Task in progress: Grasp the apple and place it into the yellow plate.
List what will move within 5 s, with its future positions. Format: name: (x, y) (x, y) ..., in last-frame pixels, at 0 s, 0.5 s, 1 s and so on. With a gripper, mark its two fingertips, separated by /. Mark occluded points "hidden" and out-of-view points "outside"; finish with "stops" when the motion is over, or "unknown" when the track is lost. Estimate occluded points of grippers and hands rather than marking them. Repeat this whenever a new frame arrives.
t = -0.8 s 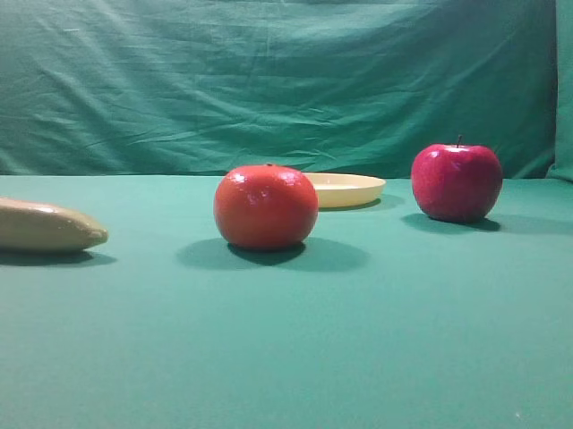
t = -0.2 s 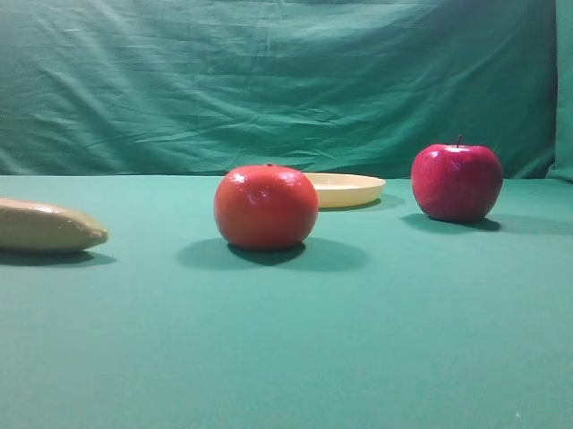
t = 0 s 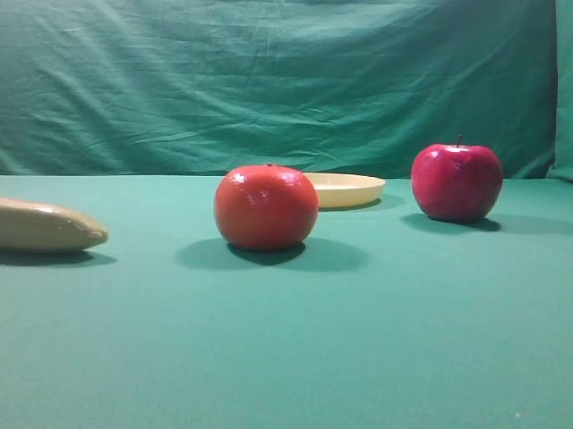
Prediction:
red apple: (457, 182) (457, 182) (457, 182) (457, 182) (457, 182) (457, 182) (457, 182) (457, 182) (457, 182) (464, 181) (378, 138)
black robot gripper: outside outside outside outside outside outside (534, 55)/(571, 55) (473, 86)/(535, 87) (415, 131)/(498, 131) (419, 183)/(492, 168) (341, 138)/(407, 126)

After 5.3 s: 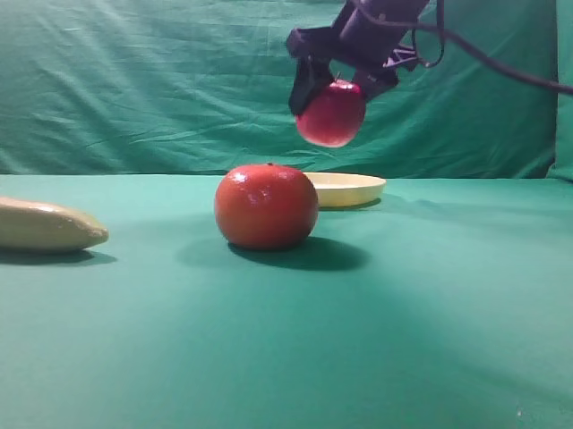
red apple: (330, 114) (316, 155) (317, 166) stops
black robot gripper: (297, 113)/(360, 102) (283, 151)/(346, 146) (282, 107)/(346, 107) outside outside outside outside outside outside outside outside

